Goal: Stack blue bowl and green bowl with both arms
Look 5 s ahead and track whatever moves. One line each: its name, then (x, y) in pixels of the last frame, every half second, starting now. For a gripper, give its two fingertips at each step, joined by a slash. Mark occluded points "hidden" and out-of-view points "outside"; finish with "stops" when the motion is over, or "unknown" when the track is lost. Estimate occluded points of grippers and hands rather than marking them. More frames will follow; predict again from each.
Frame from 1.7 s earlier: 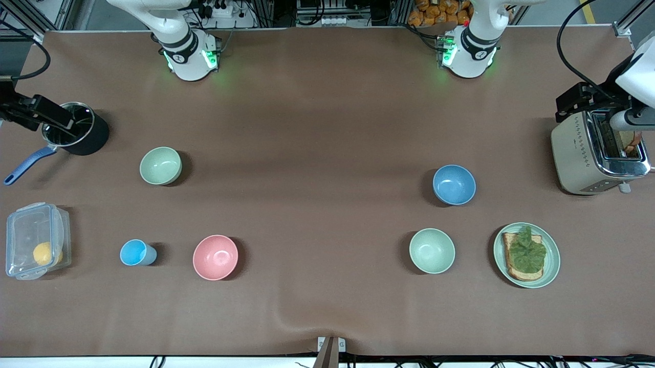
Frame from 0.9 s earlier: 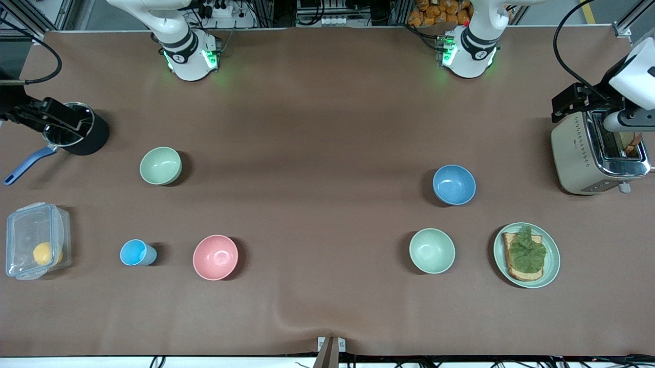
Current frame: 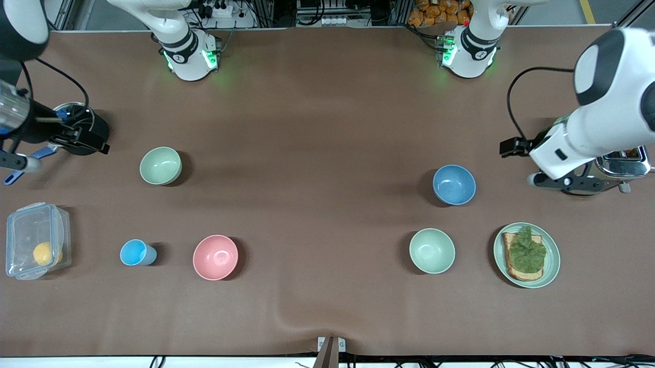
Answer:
green bowl: (161, 166) (161, 166) (161, 166) (161, 166) (161, 166) (161, 166) (161, 166) (161, 166) (161, 166) (162, 167) (186, 170)
blue bowl: (453, 185) (453, 185) (453, 185) (453, 185) (453, 185) (453, 185) (453, 185) (453, 183) (453, 181) (453, 178) (434, 173)
robot's left gripper: (505, 154)/(542, 157) (484, 173)/(516, 175) (470, 178)/(500, 181) (465, 177)/(493, 180) (463, 179)/(490, 180) (457, 188)/(484, 187) (458, 193)/(473, 192) (476, 191)/(478, 191) (487, 183)/(489, 183) (480, 176)/(482, 176) (455, 169)/(457, 168)
robot's right gripper: (71, 144)/(106, 150) (79, 146)/(110, 152) (100, 152)/(129, 158) (111, 156)/(137, 161) (118, 156)/(143, 161) (117, 159)/(138, 163) (132, 164)/(149, 168) (144, 168)/(146, 169) (146, 164)/(147, 165) (146, 162)/(147, 162) (168, 162)/(169, 163)

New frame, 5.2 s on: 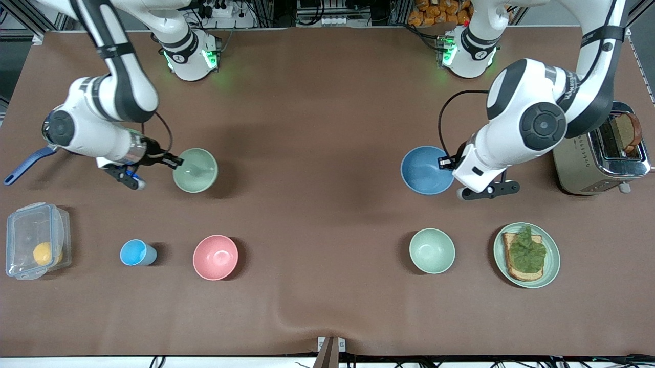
green bowl: (195, 171) (241, 170) (286, 170) (302, 170) (316, 171) (327, 172) stops
blue bowl: (427, 171) (417, 170) (408, 169) (400, 166) (393, 164) (384, 161) (369, 161) (353, 160) (339, 164) (329, 169) (327, 170)
robot's left gripper: (450, 167)/(452, 167) (434, 164)/(435, 164) (430, 165)/(432, 165) (431, 165)/(432, 165) (421, 164)/(422, 164) (408, 159)/(409, 159) (399, 160)/(401, 159) (377, 155)/(378, 155) (359, 161)/(360, 160) (347, 163)/(348, 162) (342, 164)/(351, 161)
robot's right gripper: (179, 161)/(180, 162) (224, 160)/(225, 161) (274, 157)/(275, 157) (306, 156)/(307, 157) (315, 158)/(316, 159) (313, 157)/(319, 166) (298, 154)/(310, 176) (284, 166)/(293, 190) (292, 170)/(300, 194) (299, 169)/(307, 192) (299, 170)/(307, 193)

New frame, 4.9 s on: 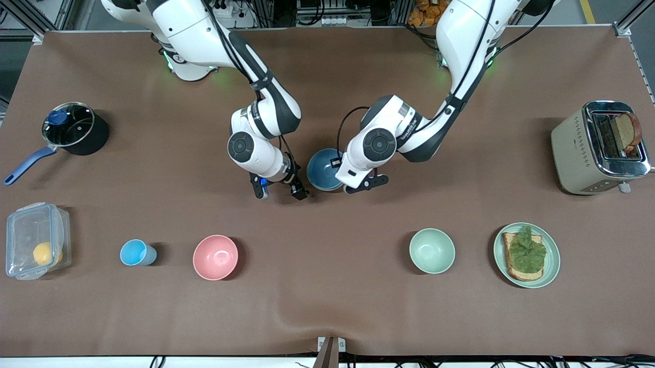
robot's left gripper: (344, 162)/(348, 161) (337, 170)/(360, 164) (371, 187)/(401, 178) (436, 205)/(469, 196) (520, 179)/(560, 173) (544, 139)/(588, 136) (548, 122)/(594, 123) (555, 123)/(601, 124) (556, 120)/(602, 121) stops
robot's right gripper: (299, 170)/(307, 193) (299, 170)/(307, 193) (286, 163)/(296, 187) (231, 158)/(247, 181) (185, 154)/(211, 169) (134, 155)/(165, 163) (80, 153)/(115, 158) (27, 135)/(68, 138) (1, 122)/(44, 126) outside/(31, 132) outside/(31, 132)

